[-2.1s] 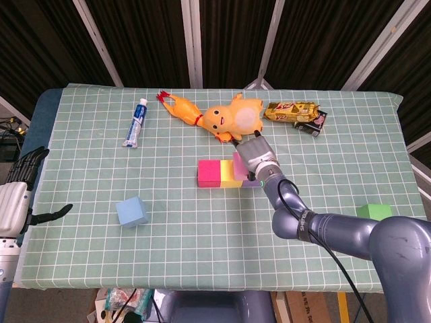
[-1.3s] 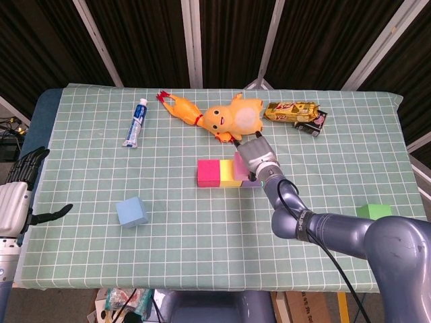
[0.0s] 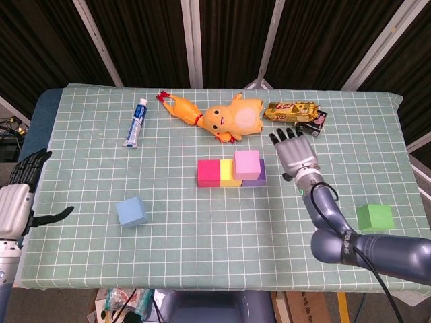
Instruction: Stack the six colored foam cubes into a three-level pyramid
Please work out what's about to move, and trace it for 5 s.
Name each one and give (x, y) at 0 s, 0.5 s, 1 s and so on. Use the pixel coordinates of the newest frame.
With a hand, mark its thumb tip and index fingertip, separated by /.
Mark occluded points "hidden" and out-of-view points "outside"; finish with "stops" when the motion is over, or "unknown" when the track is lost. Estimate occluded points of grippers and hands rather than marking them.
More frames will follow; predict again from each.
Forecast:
left robot hand: (73, 207)/(51, 153) (79, 212)/(61, 158) (86, 217)/(70, 165) (96, 222)/(84, 171) (112, 223)/(105, 176) (128, 224)/(125, 179) (134, 225)/(131, 182) (135, 228)/(131, 182) (133, 223)/(130, 179) (130, 218)/(126, 174) (131, 218)/(127, 175)
right robot hand: (284, 175)/(271, 135) (326, 190)/(326, 145) (366, 194)/(369, 166) (380, 192)/(389, 165) (380, 195)/(394, 161) (379, 195)/(393, 162) (377, 196)/(391, 162) (375, 197)/(389, 163) (374, 197)/(387, 164) stops

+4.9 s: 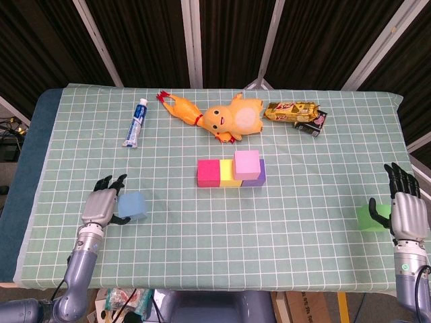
light blue foam cube: (132, 206) (134, 205) (147, 188) (172, 172) (192, 164) (205, 163) (215, 165) (220, 165) (221, 165) stops
left robot hand: (130, 219)/(126, 175) (133, 215)/(129, 176) (147, 201)/(145, 157) (171, 184)/(175, 139) (192, 176)/(197, 132) (204, 174)/(208, 132) (214, 176)/(219, 135) (218, 176)/(222, 135) (220, 176)/(224, 135) stops

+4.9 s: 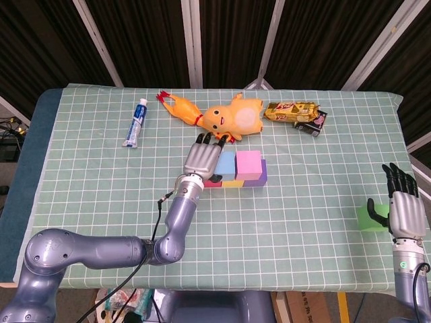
left robot hand: (222, 176)/(226, 135) (222, 176)/(226, 135) (223, 176)/(227, 135) (223, 177)/(228, 136) (224, 176)/(228, 136) (224, 176)/(229, 135) (222, 180)/(227, 138) (217, 181)/(222, 138) (204, 182)/(207, 136) (174, 186)/(174, 138) (156, 203)/(156, 161)

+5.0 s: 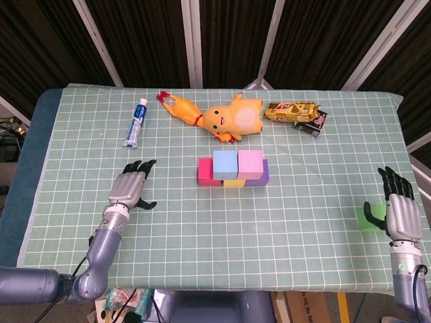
left robot hand: (156, 203)/(156, 161) (166, 209)/(166, 170) (179, 211)/(181, 172) (189, 211)/(192, 172) (195, 210)/(197, 172) (197, 211)/(200, 172) (197, 211)/(200, 172) (199, 212)/(201, 173) (196, 213)/(199, 174) (181, 211)/(185, 171) (139, 208)/(136, 158)

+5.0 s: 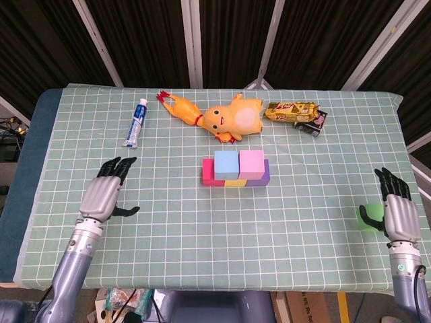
green foam cube: (375, 217) (375, 217) (375, 217) (375, 217) (374, 217) (365, 206) (338, 169) (282, 150) (254, 150) (246, 155) (245, 154)
left robot hand: (139, 208)/(136, 158) (109, 212)/(97, 160) (99, 213)/(83, 159) (98, 212)/(82, 159) (98, 212)/(82, 158) (98, 212)/(82, 159) (96, 213)/(80, 160) (93, 212)/(76, 158) (92, 210)/(74, 157) stops
right robot hand: (362, 205)/(375, 170) (360, 217)/(371, 180) (367, 227)/(374, 189) (375, 232)/(377, 195) (373, 231)/(373, 193) (364, 217)/(364, 179) (339, 183)/(334, 139) (286, 164)/(274, 119) (254, 163)/(250, 119) (244, 167)/(242, 124) (243, 166)/(241, 123)

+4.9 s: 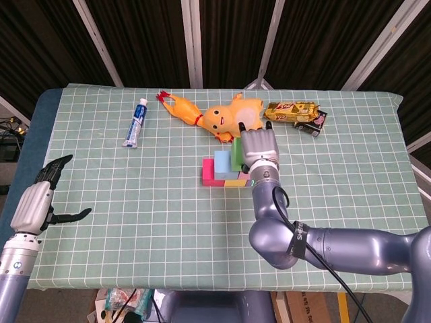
left robot hand: (91, 209)/(72, 155) (90, 209)/(71, 155) (90, 209)/(71, 155) (90, 208)/(71, 155) (90, 208)/(71, 155) (90, 208)/(71, 155) (90, 208)/(71, 155) (89, 208)/(70, 155) (88, 208)/(70, 155) (82, 211)/(63, 159) (75, 215)/(54, 164)
right robot hand: (243, 166)/(241, 123) (242, 166)/(240, 124) (241, 166)/(239, 124) (240, 166)/(237, 124) (239, 166)/(236, 125) (238, 166)/(236, 125) (238, 167)/(235, 126) (237, 170)/(232, 128) (247, 161)/(241, 116) (291, 173)/(293, 128) (341, 199)/(353, 155)

